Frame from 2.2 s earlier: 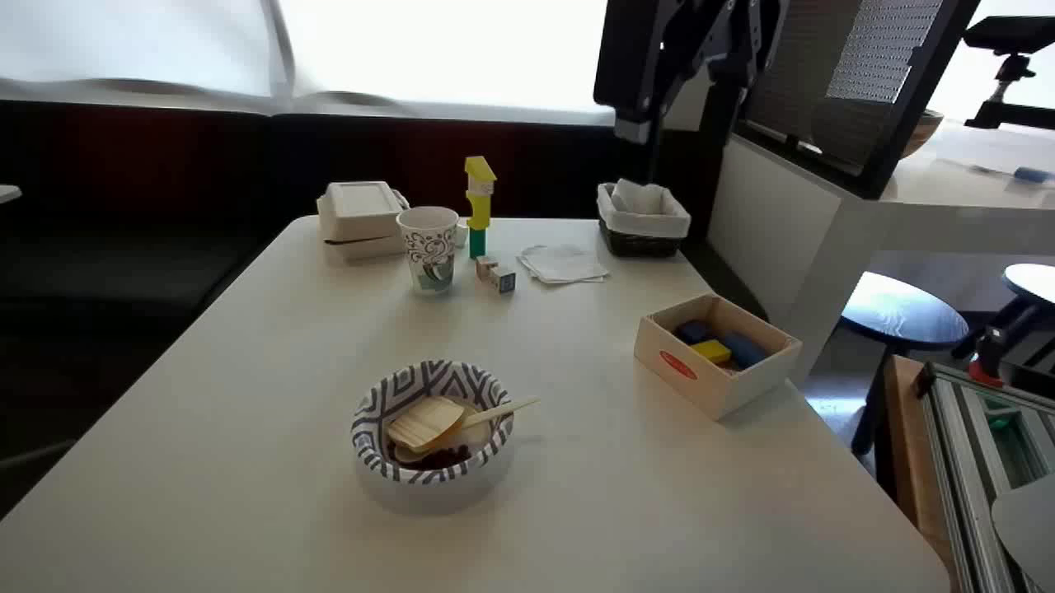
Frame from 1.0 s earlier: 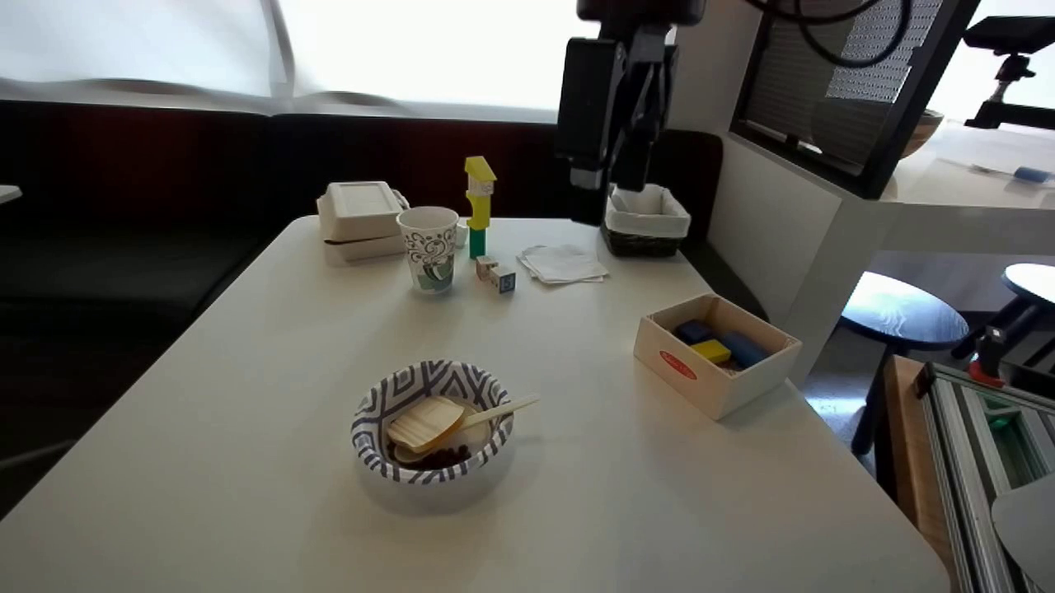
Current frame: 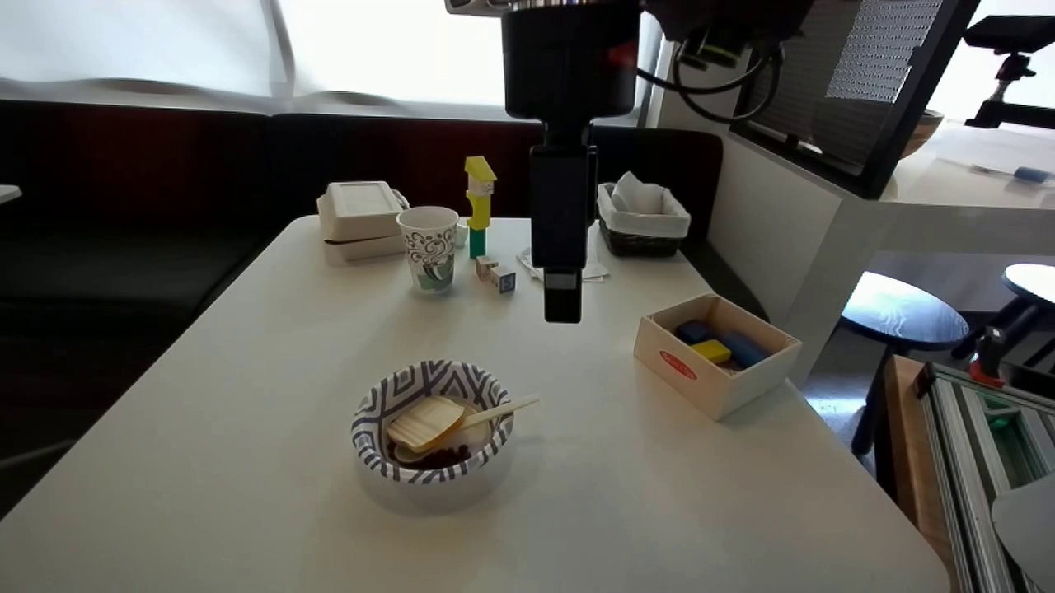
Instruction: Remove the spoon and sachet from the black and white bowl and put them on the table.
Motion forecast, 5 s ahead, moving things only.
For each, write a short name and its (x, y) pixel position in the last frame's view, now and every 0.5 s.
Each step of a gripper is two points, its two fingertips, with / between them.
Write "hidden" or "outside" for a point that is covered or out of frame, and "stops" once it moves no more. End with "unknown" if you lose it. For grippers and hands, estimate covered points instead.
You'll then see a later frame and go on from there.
gripper: (572, 265)/(565, 317) (518, 293)/(527, 345) (482, 325)/(499, 377) (476, 332)/(493, 383) (439, 316)/(460, 373) (438, 358)/(468, 418) (439, 361)/(473, 421) (440, 374)/(478, 434) (436, 385)/(484, 443) (425, 394)/(475, 453) (419, 392)/(468, 451)

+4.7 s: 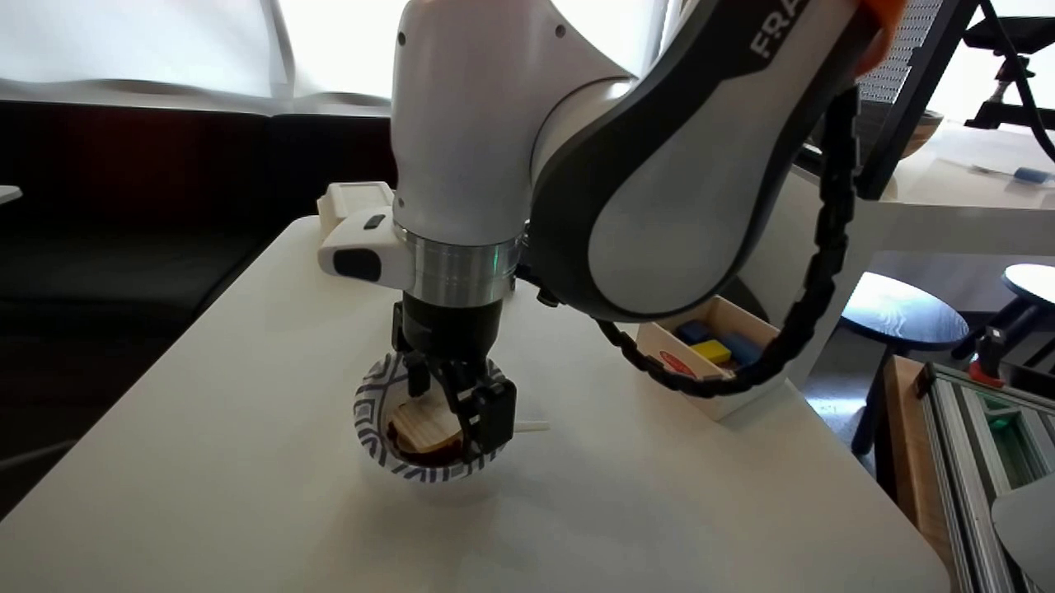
cream plastic spoon: (468, 433) (465, 428) (462, 423) (462, 423) (462, 423) (456, 412) (450, 403) (439, 394) (426, 382) (418, 359) (430, 292)
orange and white sachet: (429, 423) (426, 418) (424, 413) (424, 413) (424, 413) (420, 411) (412, 402) (399, 383) (385, 367) (378, 340) (396, 268)
gripper: (421, 394)/(471, 453) (418, 390)/(467, 449) (406, 377)/(453, 436) (409, 367)/(453, 424) (416, 380)/(459, 436) (422, 391)/(459, 439) (422, 402)/(434, 418) (417, 409)/(426, 422) (392, 372)/(397, 387) (393, 370)/(398, 385) (406, 288)/(408, 300)

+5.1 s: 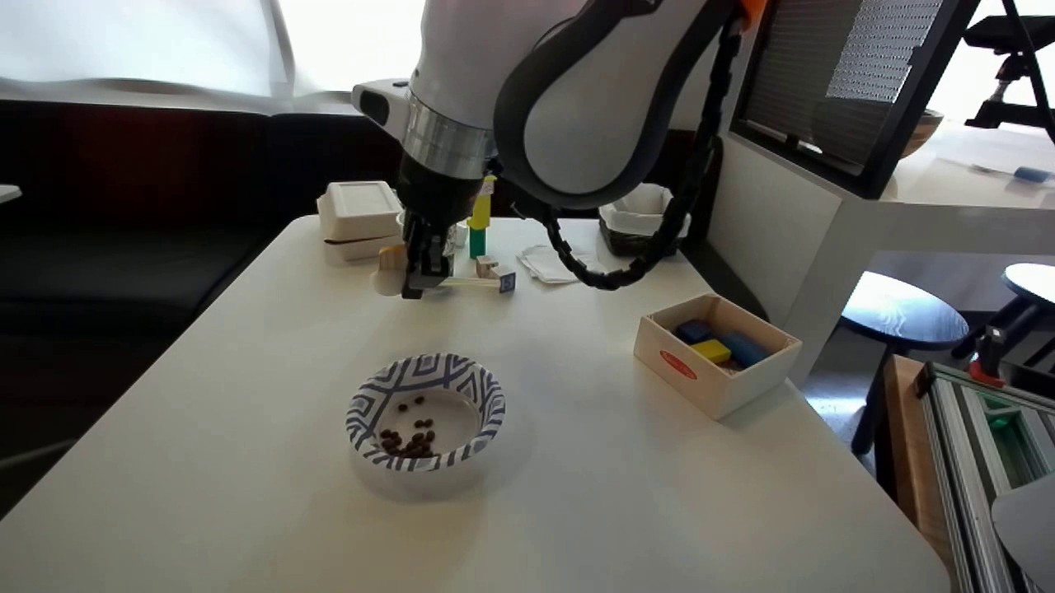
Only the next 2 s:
cream plastic spoon: (432, 283) (450, 297) (457, 323) stops
orange and white sachet: (399, 259) (422, 277) (435, 307) stops
gripper: (409, 284)/(411, 296) (433, 294)/(435, 305) (440, 290)/(444, 315) (408, 262)/(411, 312) (409, 232)/(402, 280)

